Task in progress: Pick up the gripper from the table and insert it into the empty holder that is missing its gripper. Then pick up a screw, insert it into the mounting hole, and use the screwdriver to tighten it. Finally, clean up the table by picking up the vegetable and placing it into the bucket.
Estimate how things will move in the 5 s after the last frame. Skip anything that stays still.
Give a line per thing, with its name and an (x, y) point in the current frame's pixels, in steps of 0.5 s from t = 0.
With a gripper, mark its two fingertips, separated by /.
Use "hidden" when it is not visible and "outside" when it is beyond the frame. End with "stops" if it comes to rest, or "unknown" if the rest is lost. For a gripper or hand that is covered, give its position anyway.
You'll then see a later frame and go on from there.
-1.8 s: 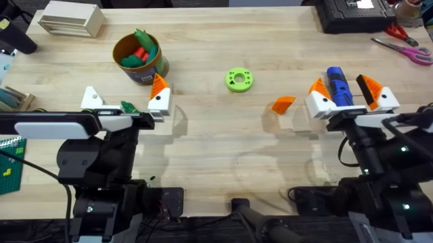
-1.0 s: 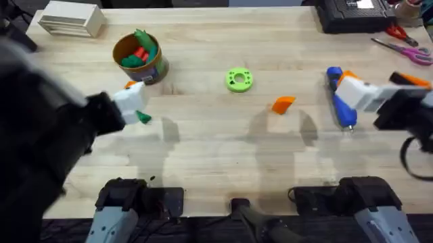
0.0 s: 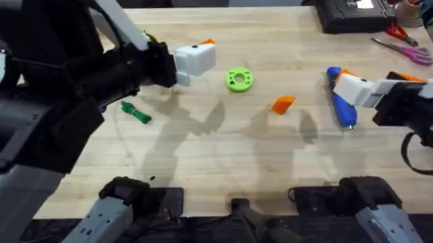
orange gripper finger: (283, 105) (283, 105) (283, 105) (283, 105) (283, 105) (283, 105) (283, 105) (283, 105) (282, 105) (268, 76) (251, 74)
left gripper: (162, 42)/(211, 39) (161, 65)/(215, 77) (160, 84)/(218, 107) (160, 84)/(218, 107) (167, 87)/(222, 114) (180, 93)/(230, 127) (183, 95)/(232, 131) stops
right gripper: (343, 70)/(390, 72) (343, 70)/(390, 72) (343, 70)/(390, 72) (343, 70)/(390, 72) (342, 68)/(389, 71) (315, 76)/(355, 70) (274, 112)/(298, 90) (273, 115)/(293, 97) (281, 107)/(287, 102) (266, 76)/(270, 77) (250, 73)/(253, 77)

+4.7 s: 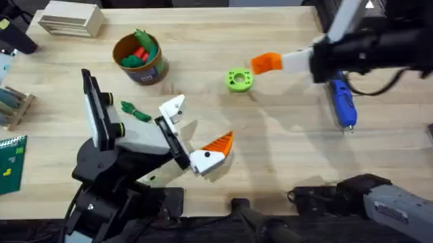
orange gripper finger: (262, 64) (243, 80) (223, 96) (210, 107) (228, 96) (245, 85) (260, 70) (256, 56) (211, 98) (204, 99) (201, 102)
right gripper: (260, 64)/(263, 68) (243, 78)/(246, 83) (226, 92)/(229, 98) (215, 101)/(218, 108) (232, 91)/(235, 98) (249, 81)/(252, 88) (265, 67)/(267, 75) (262, 54)/(264, 61) (216, 95)/(219, 102) (210, 94)/(212, 102) (206, 98)/(209, 106)

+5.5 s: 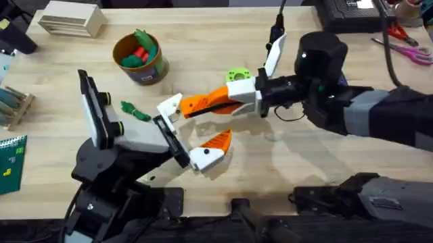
orange gripper finger: (197, 106) (194, 109) (188, 107) (185, 104) (183, 102) (181, 101) (180, 101) (178, 100) (176, 100) stops
left gripper: (181, 93)/(231, 129) (182, 94)/(231, 129) (180, 93)/(230, 128) (176, 92)/(228, 123) (173, 91)/(226, 120) (172, 90)/(225, 119) (171, 90)/(224, 118) (170, 89)/(223, 115) (168, 89)/(222, 112) (165, 88)/(220, 109) (165, 88)/(220, 109)
right gripper: (202, 101)/(206, 109) (199, 104)/(203, 112) (192, 102)/(196, 110) (185, 99)/(189, 107) (182, 97)/(186, 105) (180, 96)/(184, 103) (178, 94)/(183, 102) (176, 94)/(181, 102) (173, 94)/(178, 102) (168, 92)/(173, 101) (168, 92)/(173, 101)

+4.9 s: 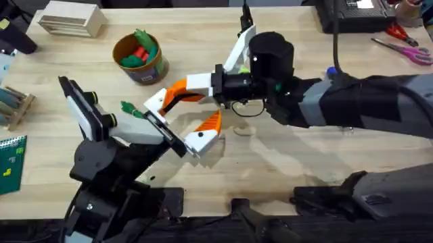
orange gripper finger: (173, 100) (175, 100) (181, 102) (187, 105) stops
left gripper: (165, 88)/(220, 109) (166, 89)/(221, 111) (179, 91)/(226, 119) (206, 96)/(231, 128) stops
right gripper: (168, 92)/(173, 101) (169, 92)/(175, 101) (172, 88)/(185, 101) (175, 83)/(197, 98) (196, 70)/(213, 83) (216, 56)/(229, 69) (223, 65)/(237, 74) (222, 87)/(238, 86) (228, 83)/(236, 84) (231, 78)/(235, 80) (233, 72)/(236, 74)

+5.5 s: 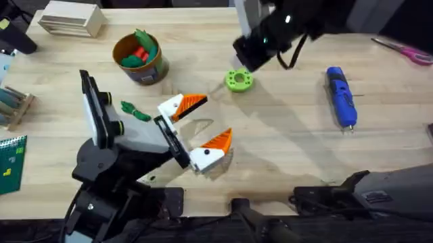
right gripper: (234, 66)/(237, 68) (181, 72)/(184, 74) (171, 99)/(175, 101) (172, 101)/(175, 103) (172, 103)/(175, 105) (173, 103)/(177, 105) stops

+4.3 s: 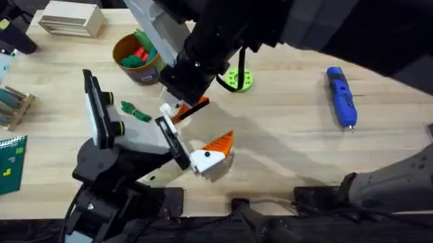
left gripper: (209, 100)/(233, 130) (209, 100)/(233, 131) (210, 101)/(233, 131) (212, 103)/(234, 133) (212, 103)/(234, 133) (210, 102)/(233, 132) (209, 102)/(233, 130) (209, 102)/(233, 130) (209, 101)/(233, 130) (209, 101)/(233, 130) (211, 103)/(227, 122)
right gripper: (175, 103)/(179, 106) (175, 103)/(179, 106) (175, 104)/(179, 106) (177, 106)/(181, 109) (176, 109)/(180, 111) (175, 108)/(179, 110) (171, 108)/(180, 107) (166, 109)/(184, 102) (176, 94)/(196, 83) (223, 106)/(245, 86) (262, 97)/(289, 78)

